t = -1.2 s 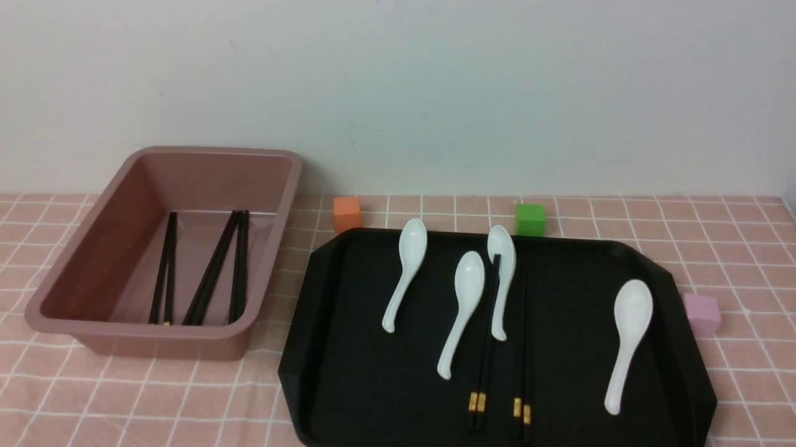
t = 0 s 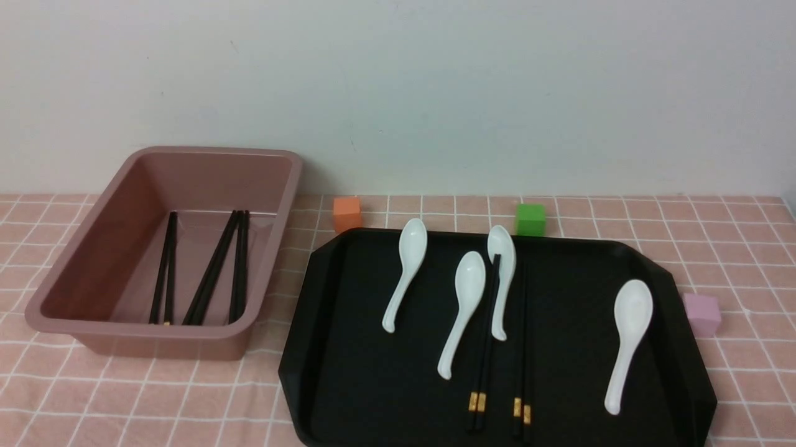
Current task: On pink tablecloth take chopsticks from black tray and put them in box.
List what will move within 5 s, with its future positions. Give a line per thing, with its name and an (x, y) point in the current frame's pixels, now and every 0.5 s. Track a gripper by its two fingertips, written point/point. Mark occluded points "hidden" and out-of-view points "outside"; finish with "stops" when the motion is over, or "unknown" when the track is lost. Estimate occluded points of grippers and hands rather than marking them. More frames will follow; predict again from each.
black chopstick pair with gold bands: (522, 348) (522, 348) (522, 348) (522, 348) (522, 348) (521, 348) (522, 348) (500, 283) (307, 197) (194, 209) (201, 252)
black chopstick pair with gold bands: (485, 345) (485, 345) (485, 345) (485, 345) (485, 345) (485, 345) (474, 346) (457, 348) stops
white spoon: (464, 308) (464, 308) (464, 308) (464, 308) (464, 308) (464, 308) (451, 308) (434, 309) stops
white spoon: (501, 277) (501, 277) (501, 277) (501, 277) (501, 277) (500, 277) (489, 275) (478, 274) stops
robot's right gripper: outside outside (711, 418)/(728, 419) (527, 408)/(544, 407) (492, 387)/(533, 385) (506, 394)/(541, 391) (518, 397)/(533, 396) (542, 343)/(558, 343) (279, 217)/(295, 213) (199, 217)/(215, 211) (226, 183)/(271, 166)

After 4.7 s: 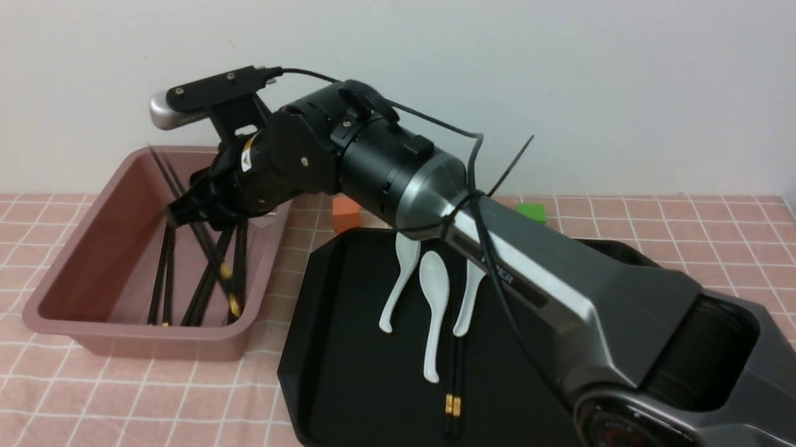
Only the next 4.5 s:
black chopstick pair with gold bands: (198, 235) (202, 264) stops
robot's right gripper: (200, 211)/(232, 199) (265, 91)/(301, 80) (590, 237)/(590, 237) (703, 355)/(703, 354) outside outside stops

